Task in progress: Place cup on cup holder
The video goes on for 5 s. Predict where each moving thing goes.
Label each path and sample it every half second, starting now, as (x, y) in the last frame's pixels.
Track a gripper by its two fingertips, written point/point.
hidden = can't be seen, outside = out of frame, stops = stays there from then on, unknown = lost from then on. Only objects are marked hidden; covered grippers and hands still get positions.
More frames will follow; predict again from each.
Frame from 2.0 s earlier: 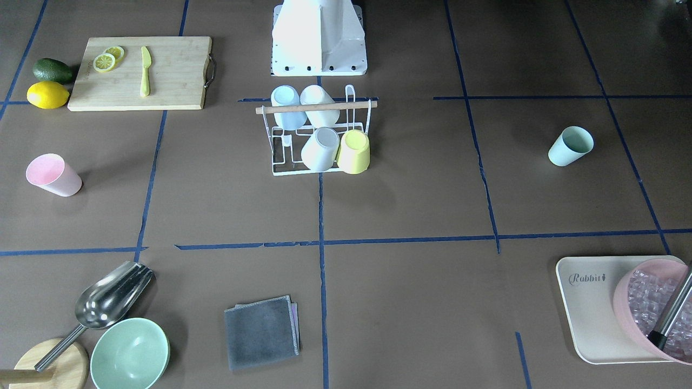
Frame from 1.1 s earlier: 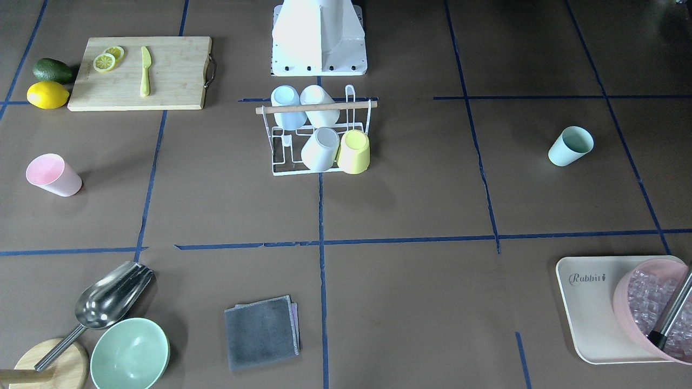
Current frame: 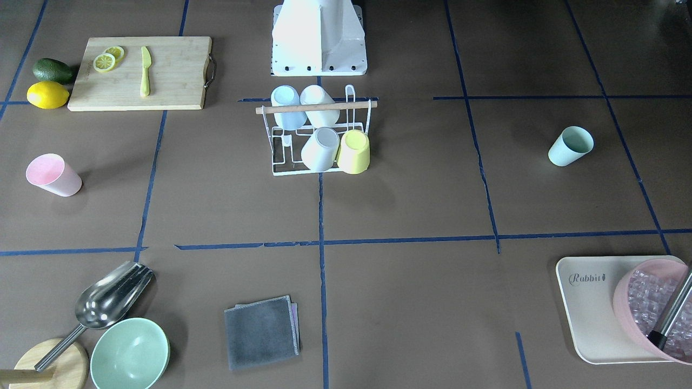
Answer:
robot's left gripper: outside outside outside (647, 172)/(604, 161) (603, 182)/(565, 171) (586, 177)/(550, 167) (585, 167)/(549, 160) (577, 158)/(543, 152) (580, 149)/(545, 145) (580, 144)/(545, 141) (575, 142)/(551, 138)
robot's right gripper: outside outside outside outside outside outside outside outside outside outside (6, 184)/outside

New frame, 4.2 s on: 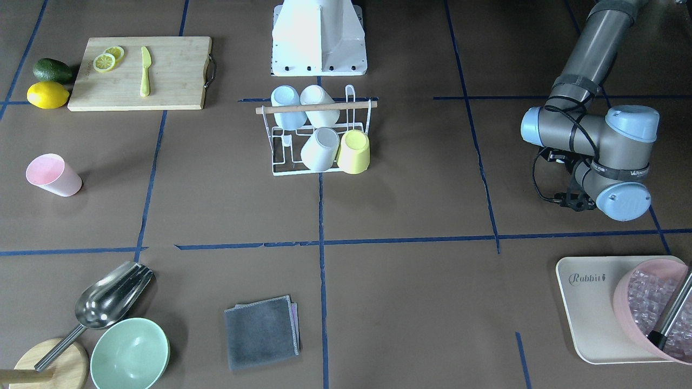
mint green cup: hidden (570, 146) (571, 144) (564, 146) (547, 153) (529, 159) (491, 143) (455, 126) (431, 108) (406, 95) (381, 82)
robot's left gripper: (581, 146)/(546, 143) (576, 143)/(548, 139) (575, 142)/(551, 137) (577, 144)/(552, 137) (568, 148)/(542, 136) (541, 168)/(516, 149) (501, 164)/(477, 140) (459, 151)/(441, 125) (432, 133)/(415, 110) (387, 98)/(369, 77) (360, 71)/(342, 51)
robot's right gripper: outside outside (30, 191)/outside (70, 192)/(21, 209) (78, 180)/(36, 204) (70, 179)/(33, 207) (71, 181)/(34, 209) (78, 175)/(41, 201) (84, 167)/(50, 194) (70, 165)/(38, 194) (72, 162)/(41, 191)

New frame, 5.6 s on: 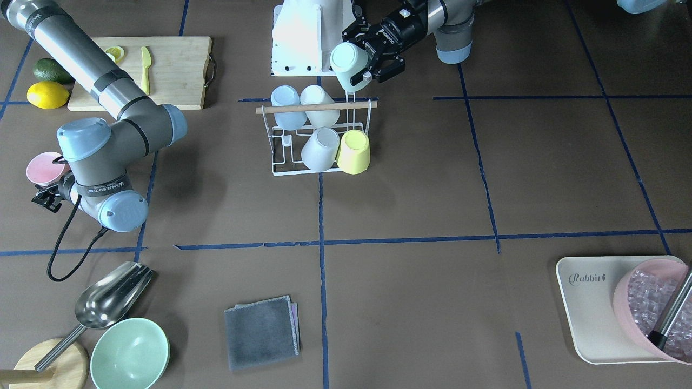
mint green cup: (349, 66) (347, 74) (348, 82) (348, 91) (349, 101) stops
pink cup: (53, 174) (54, 172) (83, 188) (117, 208) (151, 227) (192, 207) (235, 175) (278, 143) (293, 130) (293, 128) (290, 133)
robot's left gripper: (348, 85)/(331, 64) (345, 92)/(328, 73) (347, 97)/(330, 77) (347, 97)/(331, 78) (354, 98)/(331, 70) (357, 94)/(333, 66) (397, 67)/(365, 39) (436, 89)/(394, 68) (472, 126)/(426, 109) (509, 156)/(464, 136) (549, 163)/(503, 146)
robot's right gripper: (73, 158)/(42, 187) (68, 158)/(40, 185) (67, 160)/(44, 181) (86, 177)/(60, 198) (156, 213)/(130, 235) (214, 213)/(191, 240) (280, 164)/(264, 195) (308, 121)/(298, 152) stops

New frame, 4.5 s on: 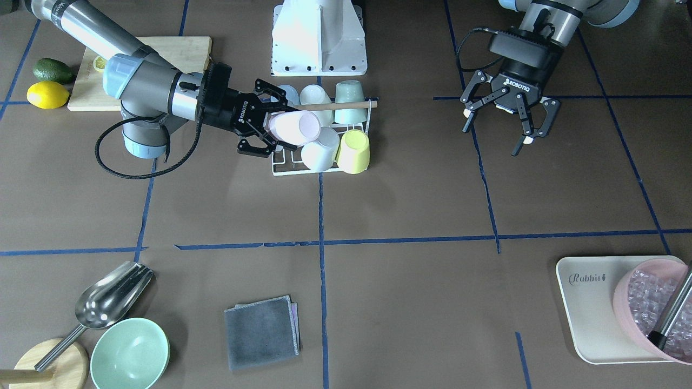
pink cup: (293, 128) (290, 133) (288, 139) (285, 145) stops
robot's left gripper: (510, 157)/(465, 136) (550, 163)/(504, 146) (588, 151)/(541, 141) (656, 158)/(606, 151) outside/(648, 144) outside/(690, 130) outside outside outside outside outside
robot's right gripper: (307, 117)/(299, 148) (305, 118)/(297, 148) (302, 117)/(293, 150) (297, 109)/(287, 150) (287, 110)/(274, 155) (235, 139)/(213, 185) (142, 183)/(107, 216) (4, 205)/outside outside outside outside

